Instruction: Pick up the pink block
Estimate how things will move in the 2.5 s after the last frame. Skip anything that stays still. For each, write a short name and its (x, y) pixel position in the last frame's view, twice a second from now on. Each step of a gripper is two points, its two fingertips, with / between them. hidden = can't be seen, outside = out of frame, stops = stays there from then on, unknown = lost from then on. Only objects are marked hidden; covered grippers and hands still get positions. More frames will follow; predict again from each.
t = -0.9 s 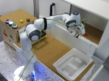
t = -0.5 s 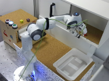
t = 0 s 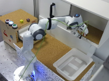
pink block: (85, 34) (85, 34) (84, 34) (84, 33) (80, 32) (74, 33)
gripper: (85, 34)/(80, 31) (87, 33)/(82, 30) (86, 33)/(83, 31) (85, 33)/(84, 31) (82, 31)/(80, 30) (77, 32)/(75, 31)

